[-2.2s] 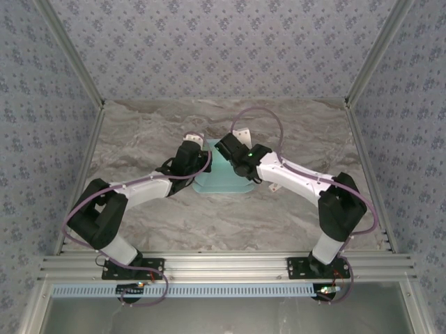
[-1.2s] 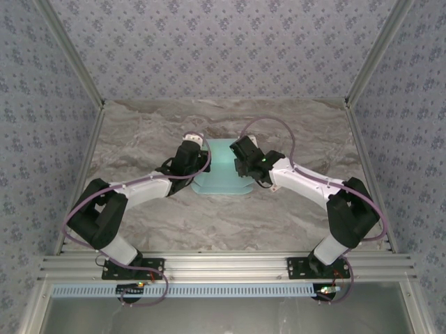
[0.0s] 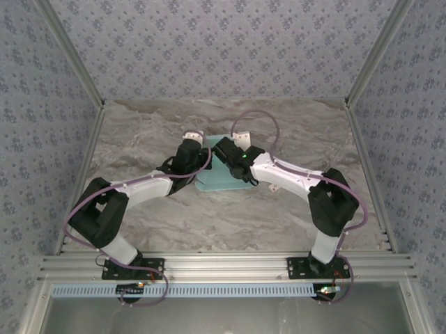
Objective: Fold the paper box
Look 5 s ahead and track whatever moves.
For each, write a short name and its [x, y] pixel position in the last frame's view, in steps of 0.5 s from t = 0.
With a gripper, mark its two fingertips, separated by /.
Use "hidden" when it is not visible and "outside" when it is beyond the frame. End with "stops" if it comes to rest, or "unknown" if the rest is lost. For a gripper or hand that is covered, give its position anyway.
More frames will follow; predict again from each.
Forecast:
mint green paper box: [224, 164] [224, 164] [226, 164] [227, 164] [228, 164] [226, 165] [223, 167] [224, 166] [224, 167] [220, 176] [219, 179]
robot's left gripper: [207, 150]/[209, 150] [207, 150]/[209, 150] [207, 150]/[209, 151] [207, 151]/[209, 151] [208, 151]/[210, 151] [208, 151]/[209, 151] [207, 152]/[209, 152] [207, 153]/[209, 153] [208, 151]/[210, 151] [206, 164]/[209, 165] [204, 171]/[208, 173]
robot's right gripper: [249, 157]/[252, 156] [246, 152]/[252, 151] [247, 151]/[251, 151] [249, 151]/[251, 151] [251, 149]/[252, 149] [248, 151]/[252, 151] [244, 151]/[254, 149] [237, 149]/[252, 147] [243, 150]/[258, 147] [246, 157]/[260, 155] [253, 162]/[267, 161]

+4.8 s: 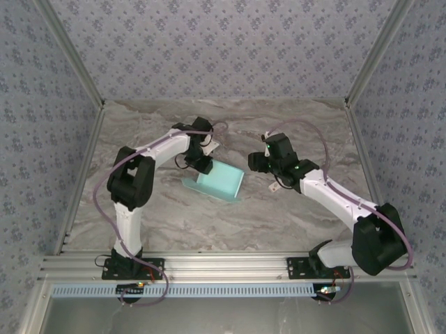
mint green paper box: [218, 181] [221, 176] [222, 175] [221, 176] [218, 178] [215, 179] [218, 174] [217, 171] [216, 170] [216, 169] [218, 166]
robot's left gripper: [203, 170]/[207, 172] [207, 163]/[215, 167] [199, 139]/[211, 142] [173, 165]/[186, 164] [172, 187]/[184, 184] [184, 181]/[195, 178] [198, 166]/[209, 163] [190, 153]/[201, 150] [181, 159]/[193, 155] stops
robot's right gripper: [252, 158]/[266, 157] [254, 165]/[269, 164] [252, 163]/[266, 163] [235, 167]/[246, 167] [232, 182]/[242, 183] [232, 181]/[242, 181] [244, 173]/[255, 173] [242, 169]/[252, 166] [235, 165]/[240, 161] [235, 167]/[238, 166] [236, 166]/[237, 165]

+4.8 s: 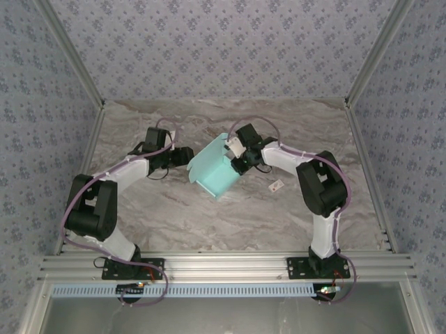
mint green paper box: [216, 168] [220, 165] [224, 161] stops
robot's left gripper: [181, 159]/[192, 156] [181, 160]/[192, 157] [181, 160]/[192, 157] [180, 162]/[192, 159] [181, 163]/[192, 160] [181, 163]/[192, 160] [180, 167]/[191, 164] [182, 169]/[194, 166] [182, 169]/[194, 166] [182, 169]/[193, 167] [175, 169]/[188, 166]
robot's right gripper: [236, 167]/[237, 166] [239, 165]/[239, 164] [246, 165]/[247, 164] [248, 164]/[249, 163] [246, 168]/[253, 164] [244, 172]/[253, 169] [267, 170]/[285, 169] [265, 184]/[284, 182] [262, 190]/[279, 186] [264, 188]/[276, 185] [232, 171]/[244, 166]

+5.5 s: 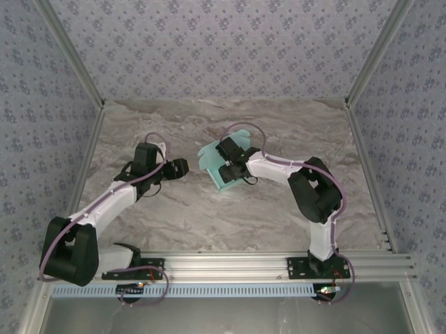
mint green paper box: [226, 160] [226, 159] [226, 159] [226, 159] [226, 159] [226, 157] [222, 156] [220, 157] [220, 160] [218, 165] [215, 169]
small white printed card: hidden hidden [231, 173] [231, 173] [231, 173] [229, 171] [224, 168] [220, 166] [221, 167] [218, 170] [215, 173]
robot's left gripper: [173, 168]/[186, 165] [172, 166]/[187, 164] [183, 158]/[196, 157] [191, 160]/[205, 163] [197, 157]/[204, 159] [199, 157]/[202, 158] [197, 154]/[198, 154] [198, 152]/[198, 152] [200, 154]/[200, 154] [198, 159]/[198, 159] [195, 164]/[195, 164]
robot's right gripper: [227, 175]/[239, 169] [227, 173]/[242, 166] [250, 159]/[267, 155] [245, 145]/[258, 138] [242, 140]/[249, 135] [244, 140]/[246, 138] [239, 142]/[240, 141] [238, 146]/[239, 146] [240, 149]/[241, 149] [238, 156]/[239, 156] [235, 162]/[237, 162]

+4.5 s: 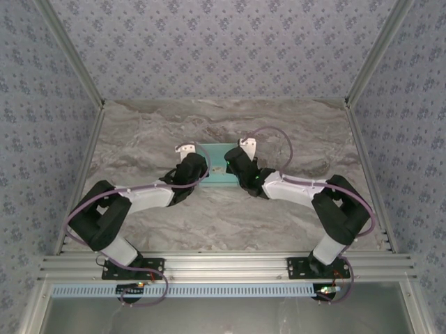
mint green paper box: [218, 165] [215, 169] [218, 169] [223, 168] [229, 168] [228, 172] stops
small white printed card: [218, 170] [215, 173] [218, 173] [223, 171] [229, 170] [227, 171] [226, 173] [226, 172] [228, 171] stops
robot's left gripper: [198, 159]/[198, 159] [195, 164]/[195, 164] [193, 165]/[193, 165] [203, 161]/[203, 161] [207, 161]/[207, 161] [205, 166]/[205, 166] [201, 173]/[204, 173] [196, 177]/[206, 178] [179, 182]/[196, 183] [180, 148]/[200, 151] [203, 151]/[219, 156]
robot's right gripper: [238, 156]/[239, 156] [235, 162]/[237, 162] [234, 164]/[236, 165] [245, 157]/[246, 157] [246, 160]/[249, 160] [245, 166]/[247, 166] [244, 172]/[246, 173] [247, 173]/[248, 174] [250, 173]/[251, 173] [249, 171]/[250, 171] [249, 168]/[250, 168]

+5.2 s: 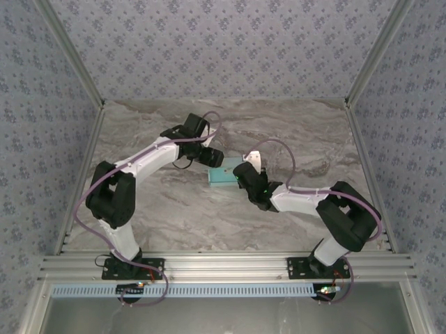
robot's left gripper: [204, 155]/[219, 161] [205, 160]/[220, 164] [207, 165]/[222, 169] [207, 164]/[222, 169] [205, 160]/[220, 165] [203, 158]/[219, 164] [209, 156]/[224, 160] [210, 172]/[223, 174] [209, 168]/[223, 169] [213, 168]/[221, 168] [215, 169]/[223, 168]
robot's right gripper: [249, 168]/[250, 168] [242, 173]/[255, 170] [244, 166]/[260, 164] [244, 171]/[259, 171] [243, 169]/[257, 167] [246, 164]/[261, 161] [243, 187]/[257, 186] [240, 182]/[253, 184] [240, 179]/[249, 182] [241, 178]/[244, 180] [243, 172]/[244, 173]

